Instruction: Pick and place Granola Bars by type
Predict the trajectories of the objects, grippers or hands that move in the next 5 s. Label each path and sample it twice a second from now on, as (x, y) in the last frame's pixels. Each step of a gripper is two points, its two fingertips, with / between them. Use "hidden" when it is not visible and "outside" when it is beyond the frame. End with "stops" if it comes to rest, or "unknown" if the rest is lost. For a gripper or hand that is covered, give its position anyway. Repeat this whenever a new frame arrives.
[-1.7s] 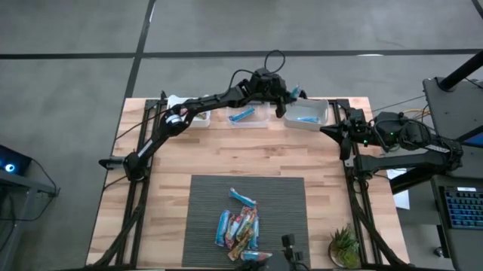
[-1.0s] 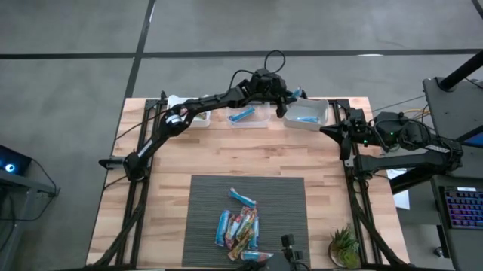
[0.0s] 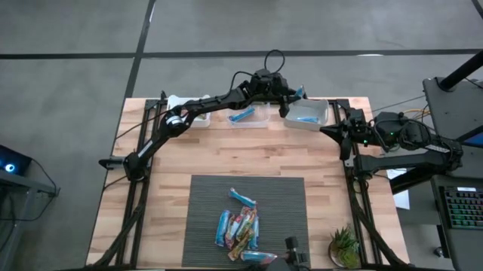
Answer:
blue granola bar: (298, 93) (298, 93) (298, 94) (298, 92) (299, 90) (299, 90) (301, 101) (302, 111) stops
robot's left gripper: (299, 93)/(300, 97) (299, 93)/(300, 97) (298, 94)/(300, 98) (299, 90)/(301, 93) (301, 91)/(302, 93) (301, 87)/(303, 95) (299, 86)/(302, 94) (300, 88)/(303, 95) (304, 96)/(304, 97) (294, 103)/(294, 103) (292, 114)/(292, 114)

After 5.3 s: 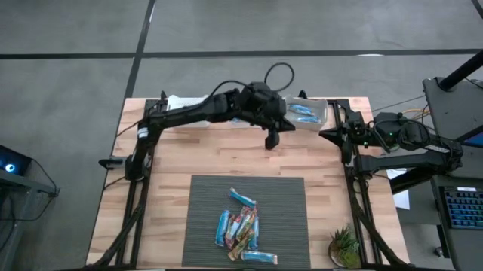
robot's left gripper: (294, 127)/(294, 127) (297, 147)/(297, 147) (296, 146)/(296, 146) (275, 145)/(275, 145) (236, 141)/(236, 141) (222, 150)/(222, 150) (215, 150)/(215, 150) (210, 150)/(210, 150) stops
robot's right gripper: (318, 134)/(318, 134) (318, 136)/(318, 136) (318, 137)/(318, 137) (318, 137)/(318, 137) (318, 137)/(318, 137) (307, 142)/(307, 142) (293, 139)/(293, 139) (283, 145)/(283, 145) (283, 154)/(283, 154) (273, 166)/(273, 166) (261, 203)/(261, 203)

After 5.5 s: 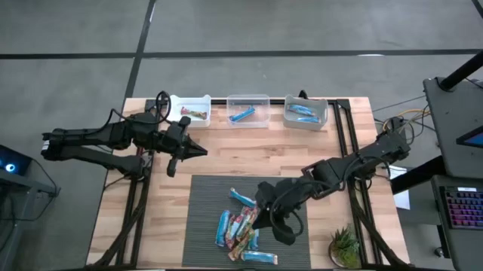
robot's right gripper: (254, 228)/(254, 228) (269, 239)/(269, 239) (275, 247)/(275, 247) (272, 258)/(272, 258) (274, 263)/(274, 263) (269, 263)/(268, 254) (266, 264)/(265, 251) (264, 264)/(263, 251) (263, 263)/(263, 251) (263, 262)/(263, 250) (264, 259)/(264, 253)

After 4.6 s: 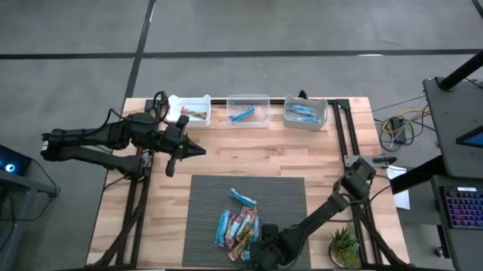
blue granola bar: (259, 257) (258, 255) (260, 257) (266, 249) (268, 227) (274, 183) (283, 138) (291, 109) (301, 91) (312, 75) (309, 72)
robot's right gripper: (263, 262)/(263, 251) (264, 258)/(264, 253) (265, 259)/(265, 256) (272, 250)/(272, 247) (272, 231)/(273, 227) (277, 190)/(278, 187) (287, 143)/(289, 140) (296, 117)/(298, 115) (304, 99)/(307, 97) (314, 84)/(316, 82) (311, 83)/(314, 82)

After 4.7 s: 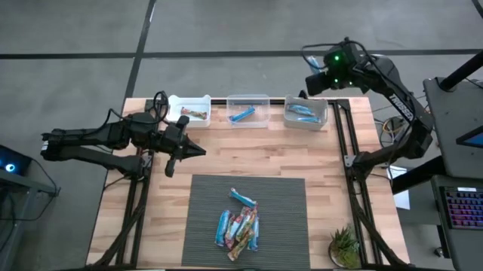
blue granola bar: (316, 69) (306, 75) (302, 81) (301, 87) (300, 93) (300, 98) (303, 101) (305, 105) (305, 106) (305, 110) (306, 115)
robot's right gripper: (316, 81)/(319, 80) (306, 86)/(308, 85) (304, 88)/(306, 87) (308, 92)/(308, 90) (305, 96)/(305, 93) (304, 105)/(304, 103) (304, 112)/(304, 110) (308, 108)/(309, 106) stops

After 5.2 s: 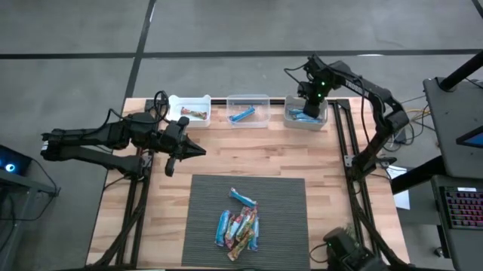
robot's left gripper: (206, 152)/(206, 152) (206, 152)/(206, 152) (206, 152)/(206, 152) (206, 152)/(206, 153) (207, 148)/(206, 153) (213, 150)/(212, 156) (218, 149)/(217, 154) (222, 152)/(221, 157) (225, 163)/(224, 168) (229, 159)/(229, 164) (227, 171)/(226, 176)
robot's right gripper: (306, 109)/(306, 107) (302, 107)/(302, 107) (298, 110)/(298, 110) (282, 126)/(282, 126) (280, 142)/(280, 142) (294, 156)/(294, 156) (300, 155)/(300, 155) stops

